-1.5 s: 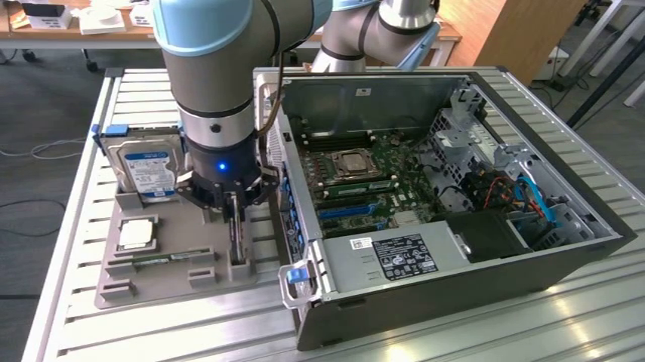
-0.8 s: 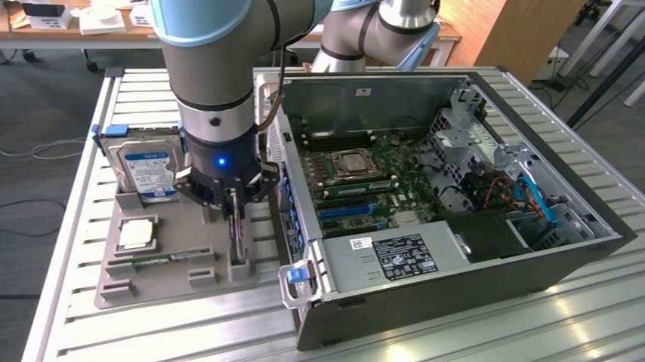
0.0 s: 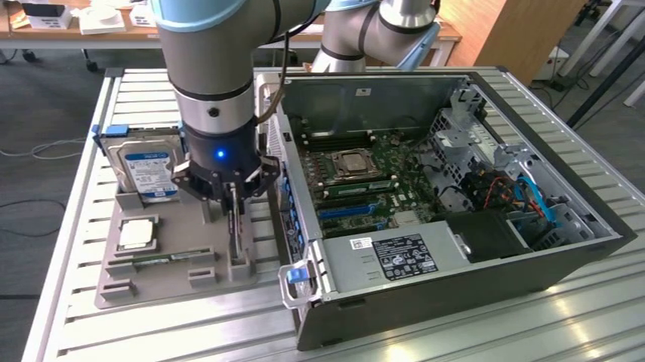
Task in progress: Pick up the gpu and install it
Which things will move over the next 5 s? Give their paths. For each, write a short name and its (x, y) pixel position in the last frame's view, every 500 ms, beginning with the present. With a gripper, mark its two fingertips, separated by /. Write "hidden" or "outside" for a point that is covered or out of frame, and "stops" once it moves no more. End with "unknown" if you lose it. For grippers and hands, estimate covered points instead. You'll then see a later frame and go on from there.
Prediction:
graphics card: (235, 219) (235, 217) (235, 215) (234, 211) (234, 210) (234, 210) (234, 210) (233, 208) (233, 204) (232, 196) (232, 188)
black two-finger gripper: (225, 214)/(243, 213) (225, 212)/(242, 211) (225, 210)/(242, 209) (224, 206)/(242, 205) (224, 205)/(242, 204) (224, 205)/(242, 204) (224, 205)/(242, 204) (223, 203)/(242, 202) (223, 199)/(242, 198) (222, 191)/(241, 190) (221, 182)/(241, 181)

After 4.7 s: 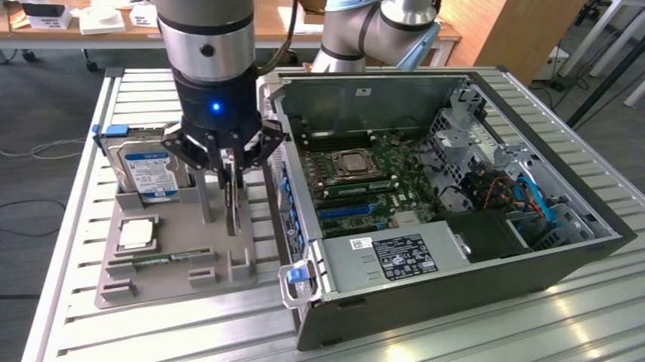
graphics card: (232, 193) (231, 184) (231, 175) (230, 167) (229, 159) (228, 150) (227, 141) (226, 132) (225, 123) (224, 116) (223, 112)
black two-finger gripper: (222, 188)/(241, 187) (221, 178)/(240, 177) (220, 169)/(240, 168) (219, 161)/(239, 160) (218, 153)/(239, 152) (216, 144)/(238, 143) (215, 135)/(237, 134) (214, 126)/(237, 125) (213, 117)/(236, 116) (212, 111)/(235, 110) (211, 107)/(235, 106)

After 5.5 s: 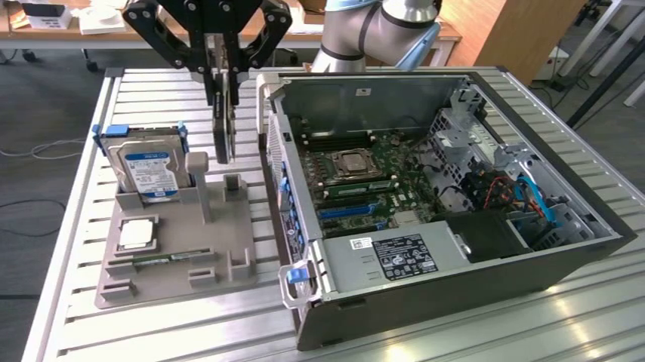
graphics card: (223, 110) (226, 110) (236, 109) (249, 108) (264, 108) (282, 107) (300, 106) (318, 105) (335, 104) (351, 103) (366, 103)
black two-finger gripper: (211, 105)/(235, 104) (214, 105)/(238, 104) (223, 104)/(247, 104) (236, 103)/(260, 103) (251, 103)/(274, 102) (269, 102)/(291, 101) (287, 101)/(309, 99) (306, 100)/(327, 98) (324, 100)/(344, 97) (340, 100)/(360, 96) (355, 99)/(374, 95)

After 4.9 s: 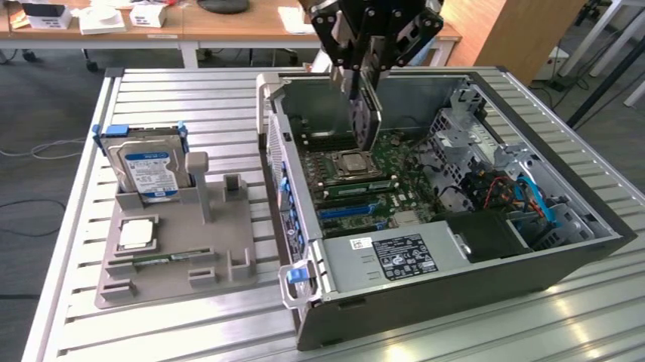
graphics card: (364, 103) (374, 103) (382, 103) (392, 103) (401, 103) (412, 103) (420, 103) (424, 103) stops
black two-finger gripper: (353, 100)/(372, 96) (364, 99)/(383, 95) (372, 99)/(390, 95) (381, 99)/(400, 94) (391, 99)/(409, 94) (402, 99)/(419, 94) (411, 99)/(428, 94) (416, 99)/(432, 94) stops

